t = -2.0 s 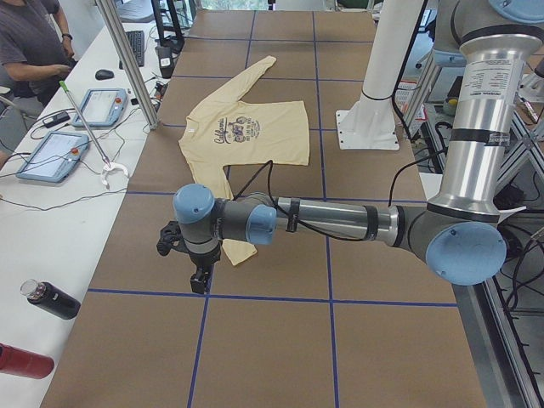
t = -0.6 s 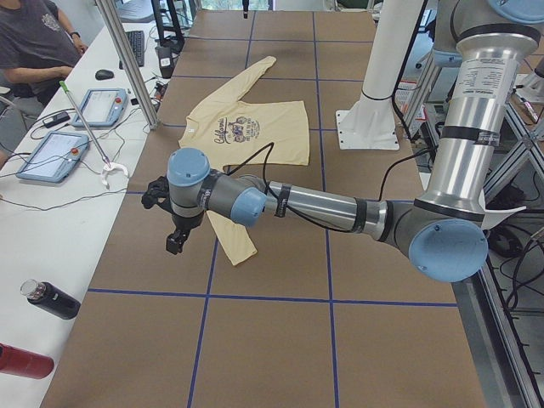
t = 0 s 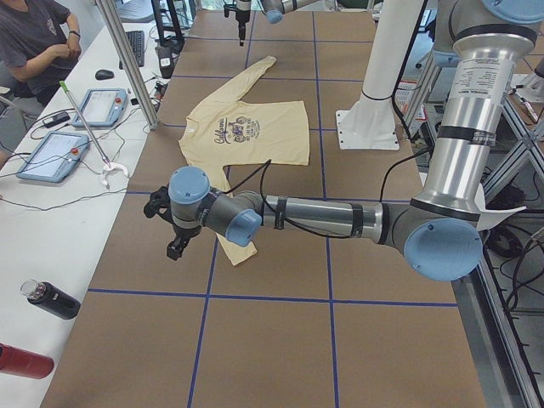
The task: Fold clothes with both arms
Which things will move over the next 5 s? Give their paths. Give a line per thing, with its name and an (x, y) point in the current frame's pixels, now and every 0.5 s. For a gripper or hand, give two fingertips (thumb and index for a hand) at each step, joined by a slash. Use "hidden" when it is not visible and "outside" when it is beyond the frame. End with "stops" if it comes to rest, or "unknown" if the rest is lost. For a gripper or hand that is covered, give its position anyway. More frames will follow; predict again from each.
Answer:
hand on the left: (66, 46)/(73, 51) (98, 46)/(104, 50) (110, 45)/(117, 50) stops
hand on the right: (70, 51)/(73, 58) (99, 46)/(104, 51) (111, 43)/(117, 48) stops
robot's left gripper: (179, 254)/(196, 230) (184, 256)/(201, 233) (184, 256)/(202, 232) (185, 258)/(202, 234) (187, 260)/(203, 236) (190, 256)/(207, 232) (191, 256)/(208, 231) (192, 256)/(208, 231) (192, 258)/(208, 233) (192, 259)/(208, 235) (191, 262)/(207, 237)
robot's right gripper: (242, 46)/(241, 39) (259, 52)/(260, 47) (267, 57)/(267, 50) (270, 62)/(269, 54) (271, 62)/(271, 55) (272, 62)/(272, 55) (272, 63)/(272, 59) (272, 61)/(272, 60) (269, 58)/(269, 58) (251, 62)/(251, 62) (232, 67)/(232, 66)

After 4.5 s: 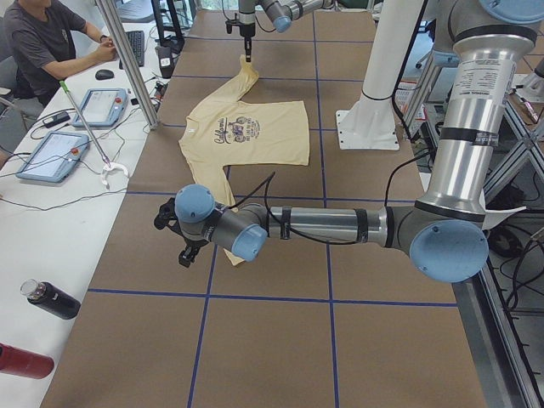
robot's left gripper: (192, 260)/(208, 235) (191, 262)/(207, 237) (192, 266)/(207, 240) (192, 269)/(207, 244) (192, 270)/(207, 244) (192, 270)/(207, 245) (190, 270)/(205, 245) (189, 270)/(204, 244) (189, 270)/(204, 244) (181, 258)/(194, 232) (194, 251)/(204, 227)
robot's right gripper: (249, 62)/(249, 62) (230, 67)/(230, 67) (207, 79)/(207, 78) (203, 88)/(203, 88) (208, 105)/(208, 105) (216, 121)/(216, 121) (216, 131)/(216, 131) (212, 137)/(212, 136) (210, 139)/(208, 129) (209, 133)/(210, 121) (217, 107)/(219, 97)

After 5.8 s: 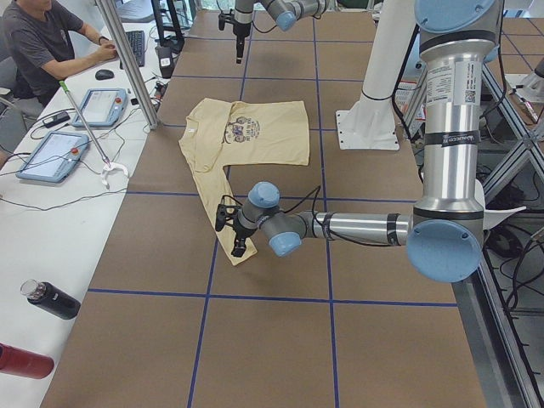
robot's left gripper: (233, 253)/(235, 230) (240, 264)/(241, 242) (242, 267)/(242, 247) (241, 267)/(242, 249) (242, 266)/(242, 250) (242, 264)/(242, 251) (242, 263)/(243, 252) (242, 256)/(242, 255) (245, 234)/(245, 234) (235, 190)/(235, 190) (213, 129)/(213, 129)
robot's right gripper: (238, 65)/(239, 55) (241, 56)/(241, 46) (241, 54)/(241, 45) (241, 54)/(241, 44) (242, 53)/(241, 43) (242, 52)/(241, 43) (242, 50)/(242, 41) (241, 48)/(241, 40) (241, 47)/(241, 38) (242, 45)/(242, 36) (246, 38)/(246, 29)

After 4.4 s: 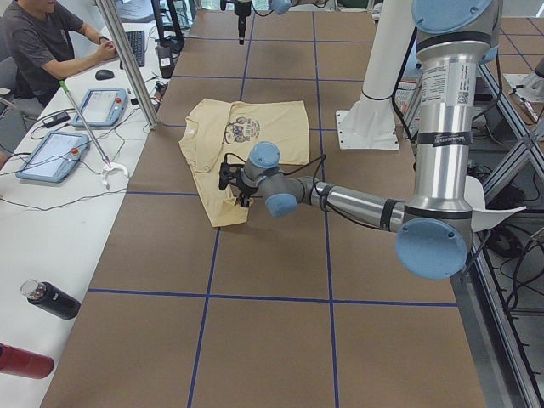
pale yellow long-sleeve shirt: (238, 144) (239, 140) (240, 137) stops
robot's left gripper: (241, 202)/(241, 202) (216, 142)/(216, 141) (207, 90)/(207, 89) (210, 71)/(210, 70) (214, 80)/(214, 79) (218, 89)/(218, 88) (220, 96)/(220, 96) (221, 98)/(221, 94) (221, 103)/(222, 84) (225, 109)/(225, 90) (239, 119)/(239, 99)
robot's right gripper: (242, 45)/(242, 37) (245, 40)/(245, 31) (248, 36)/(249, 26) (248, 34)/(249, 25) (248, 34)/(249, 25) (248, 35)/(249, 25) (248, 35)/(248, 26) (247, 36)/(248, 26) (247, 36)/(248, 27) (248, 37)/(250, 30) (257, 48)/(259, 43)

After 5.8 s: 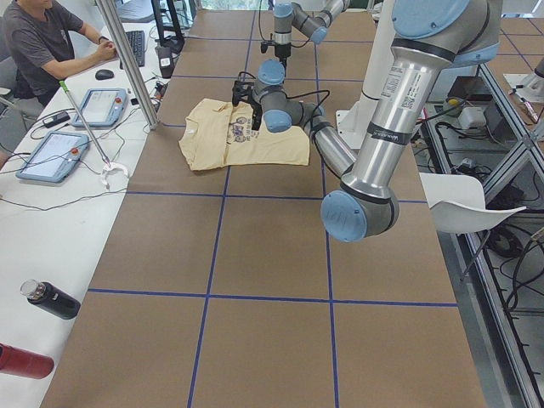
robot's right gripper: (281, 84)/(283, 77) (294, 96)/(294, 89) (299, 102)/(299, 94) (301, 106)/(301, 98) (302, 106)/(302, 99) (303, 107)/(303, 100) (303, 107)/(303, 101) (303, 107)/(303, 101) stops

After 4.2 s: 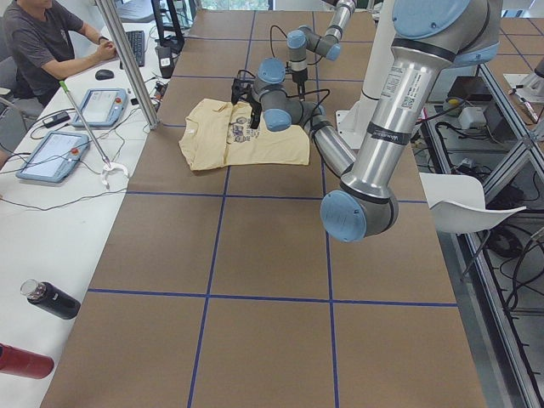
robot's left gripper: (251, 126)/(254, 106) (251, 127)/(254, 106) (261, 134)/(262, 114) (285, 147)/(284, 129) (295, 158)/(294, 142) (297, 164)/(296, 149) (301, 165)/(300, 152) (305, 166)/(303, 154) (305, 166)/(304, 155) stops
robot's right gripper: (303, 105)/(303, 103) (303, 103)/(303, 103) (302, 102)/(302, 102) (301, 101)/(301, 101) (298, 100)/(298, 100) (297, 100)/(297, 100) stops

